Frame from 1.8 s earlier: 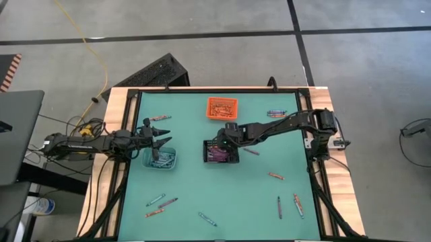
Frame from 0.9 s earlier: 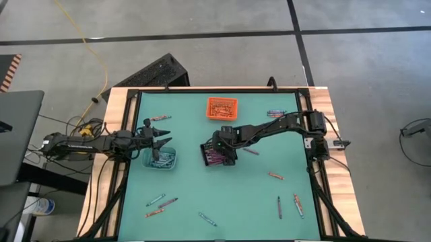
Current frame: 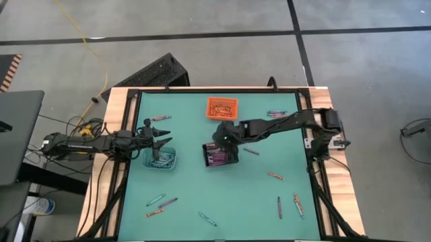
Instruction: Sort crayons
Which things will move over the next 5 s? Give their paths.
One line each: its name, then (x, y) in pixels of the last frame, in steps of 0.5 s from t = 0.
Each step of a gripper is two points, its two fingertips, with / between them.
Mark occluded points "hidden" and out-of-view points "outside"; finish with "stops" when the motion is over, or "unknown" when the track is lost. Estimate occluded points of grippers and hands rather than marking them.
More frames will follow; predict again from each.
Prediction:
robot's right gripper: (219, 146)/(219, 146) (222, 115)/(222, 115) (226, 109)/(226, 106) (236, 125)/(237, 122) (254, 175)/(255, 172) (274, 181)/(275, 178) (271, 176)/(273, 172) (267, 172)/(268, 169) (271, 180)/(272, 177) (265, 178)/(267, 175) (277, 178)/(280, 177)

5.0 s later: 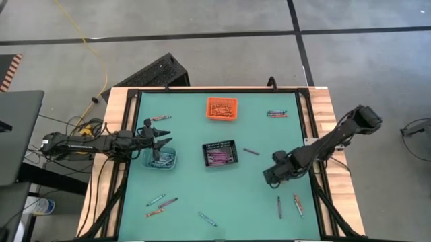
robot's right gripper: (277, 178)/(280, 177) (284, 178)/(288, 178) (283, 177)/(286, 177) (272, 172)/(276, 172) (254, 155)/(258, 152) (251, 156)/(253, 151) (254, 153)/(254, 153) (236, 142)/(236, 142) (216, 151)/(216, 151) (219, 145)/(219, 145) (219, 153)/(219, 152)

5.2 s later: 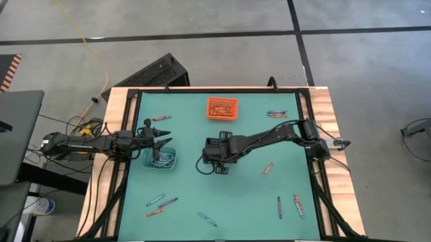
teal crayon: (163, 118) (163, 118) (163, 118) hidden (163, 118) (163, 118) (163, 118) (162, 119) (169, 115) hidden (162, 156)
robot's left gripper: (171, 133)/(172, 138) (171, 133)/(172, 138) (172, 138)/(173, 142) (166, 132)/(168, 136) (168, 116)/(170, 119) (170, 116)/(171, 120) (170, 116)/(170, 120) (170, 118)/(170, 118) (186, 117)/(186, 117) (171, 152)/(171, 152) (169, 156)/(168, 158)
robot's right gripper: (219, 154)/(220, 151) (217, 162)/(218, 158) (204, 211)/(202, 206) (212, 189)/(211, 185) (225, 169)/(224, 165) (226, 153)/(225, 149) stops

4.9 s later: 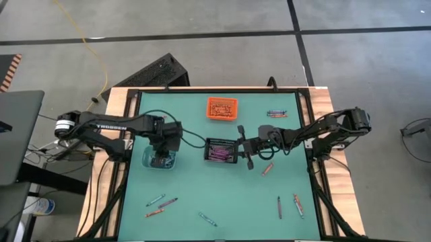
robot's left gripper: (169, 156)/(169, 157) (175, 157)/(174, 159) (192, 171)/(190, 174) (196, 199)/(194, 202) (206, 214)/(204, 217) (211, 217)/(206, 226) (207, 211)/(204, 218) (202, 213)/(202, 213) (195, 188)/(195, 189) (167, 155)/(167, 156) (159, 156)/(159, 156)
robot's right gripper: (226, 154)/(225, 150) (225, 154)/(224, 150) (225, 153)/(224, 148) (226, 163)/(225, 159) (231, 182)/(230, 178) (239, 198)/(237, 193) (243, 204)/(241, 199) stops

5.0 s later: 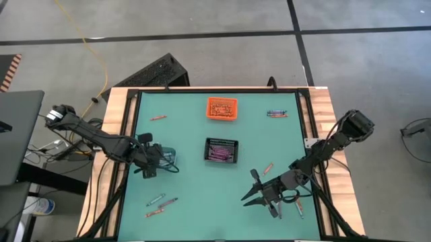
orange crayon: (268, 169) (268, 169) (268, 169) hidden (268, 169) (268, 169) hidden hidden (258, 154) (238, 120) (223, 109)
robot's left gripper: (159, 156)/(159, 156) (159, 153)/(160, 160) (181, 164)/(180, 171) (171, 150)/(171, 157) (167, 143)/(167, 149) (166, 143)/(166, 150) (165, 149)/(164, 155) stops
robot's right gripper: (244, 205)/(242, 201) (244, 205)/(242, 200) (256, 184)/(256, 180) (267, 179)/(265, 175) (268, 169)/(266, 166) (269, 169)/(267, 165) (269, 170)/(267, 167) (270, 170)/(268, 167) (263, 164)/(263, 164) (238, 127)/(238, 127) (225, 119)/(225, 119)

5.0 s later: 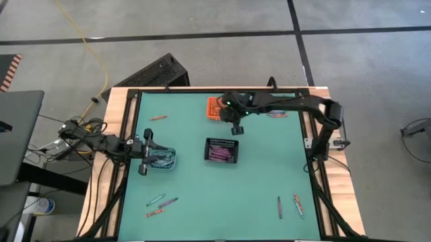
robot's left gripper: (167, 150)/(167, 156) (167, 149)/(167, 156) (167, 149)/(167, 155) (168, 127)/(170, 132) (171, 115)/(174, 119) (162, 111)/(164, 115) (159, 115)/(161, 119) (161, 119)/(161, 119) (192, 106)/(192, 107) (216, 99)/(216, 100) (220, 101)/(220, 102)
robot's right gripper: (225, 119)/(225, 119) (223, 111)/(223, 110) (228, 110)/(228, 106) (244, 135)/(244, 130) (245, 147)/(245, 143) (237, 156)/(236, 151) (238, 159)/(237, 154) (238, 159)/(237, 154) (236, 158)/(235, 153) stops

